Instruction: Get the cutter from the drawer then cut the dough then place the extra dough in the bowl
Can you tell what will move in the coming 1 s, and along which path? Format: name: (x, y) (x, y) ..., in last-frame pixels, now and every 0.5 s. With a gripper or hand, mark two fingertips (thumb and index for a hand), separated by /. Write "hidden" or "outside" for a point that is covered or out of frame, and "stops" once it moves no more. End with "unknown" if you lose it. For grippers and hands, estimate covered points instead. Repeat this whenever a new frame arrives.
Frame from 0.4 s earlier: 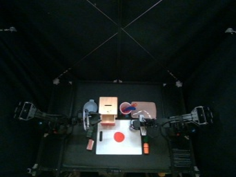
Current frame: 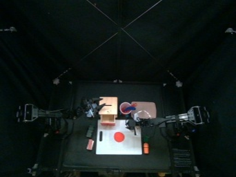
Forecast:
left gripper: (105, 104)/(103, 99) (110, 97)/(107, 93) (107, 96)/(104, 91)
right gripper: (126, 127)/(126, 121) (118, 134)/(117, 125) (112, 137)/(111, 128)
human hand: outside (76, 176)/(80, 169) (77, 174)/(82, 163)

